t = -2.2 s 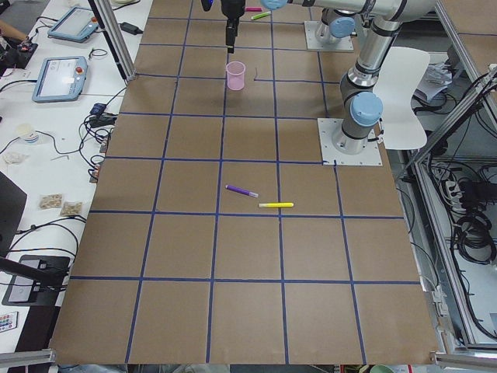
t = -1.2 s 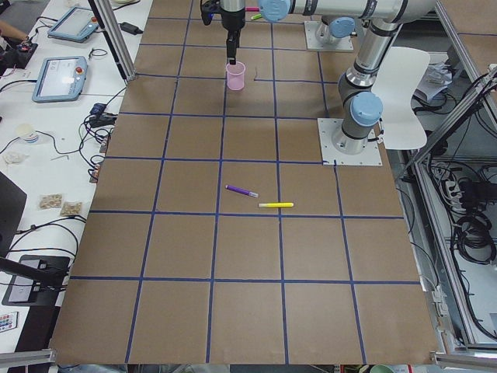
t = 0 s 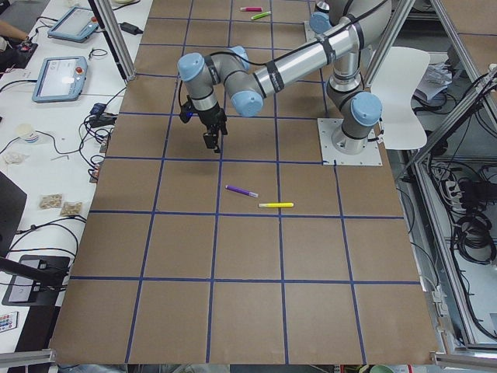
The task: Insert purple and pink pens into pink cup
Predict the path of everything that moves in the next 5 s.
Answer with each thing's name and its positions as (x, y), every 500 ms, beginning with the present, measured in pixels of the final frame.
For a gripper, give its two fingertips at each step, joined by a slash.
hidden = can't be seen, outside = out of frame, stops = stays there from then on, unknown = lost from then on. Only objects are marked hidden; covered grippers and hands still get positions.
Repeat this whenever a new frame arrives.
pink pen: (251, 9) (251, 9) (251, 9) (251, 9) (251, 9) (249, 8) (243, 5) (238, 2) (233, 6) (232, 27) (238, 39)
robot's left gripper: (219, 151)/(226, 135) (227, 185)/(232, 167) (230, 194)/(236, 176) (227, 196)/(233, 179) (226, 195)/(232, 178) (226, 192)/(231, 177) (227, 194)/(233, 177) (230, 196)/(237, 178) (232, 194)/(236, 182) (231, 191)/(232, 188) (223, 187)/(225, 184)
robot's right gripper: outside (250, 1)/outside (253, 10)/(256, 3) (256, 14)/(258, 7) (256, 14)/(258, 9) (256, 13)/(257, 11) (257, 8)/(257, 7) outside (238, 9)/(239, 8) (235, 28)/(238, 28) (241, 39)/(244, 40)

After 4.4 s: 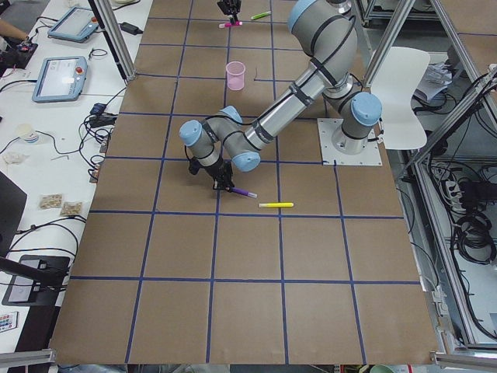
purple pen: (241, 191) (235, 187) (231, 181) (230, 173) (230, 164) (229, 155) (225, 143) (221, 111) (218, 70) (221, 59) (226, 61)
pink pen: (231, 25) (237, 37) (241, 46) (242, 52) (243, 58) (243, 62) hidden hidden (237, 75) stops
robot's left gripper: (232, 191)/(233, 188) (224, 189)/(226, 186) (220, 178)/(222, 175) (221, 167)/(223, 164) (220, 161)/(222, 158) (219, 154)/(221, 151) (216, 144)/(218, 141) (210, 104)/(212, 101) (205, 61)/(206, 59) (215, 45)/(216, 43) (218, 53)/(219, 51)
robot's right gripper: (235, 27)/(238, 26) (240, 38)/(243, 38) (244, 46)/(247, 47) (245, 55)/(248, 55) (246, 57)/(249, 57) (245, 60)/(250, 60) (236, 54)/(251, 53) (223, 31)/(240, 29) (226, 15)/(241, 10) (231, 5)/outside outside

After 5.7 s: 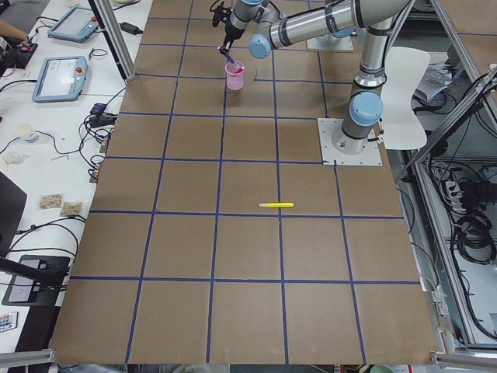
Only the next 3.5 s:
purple pen: (233, 63) (232, 63) (230, 64) (230, 66) (231, 71) (232, 74) stops
robot's left gripper: (223, 55)/(224, 52) (222, 55)/(223, 52) (220, 54)/(221, 52) (221, 58)/(222, 55) (223, 62)/(224, 59) (222, 65)/(225, 58) (214, 55)/(220, 42) (220, 57)/(224, 42)

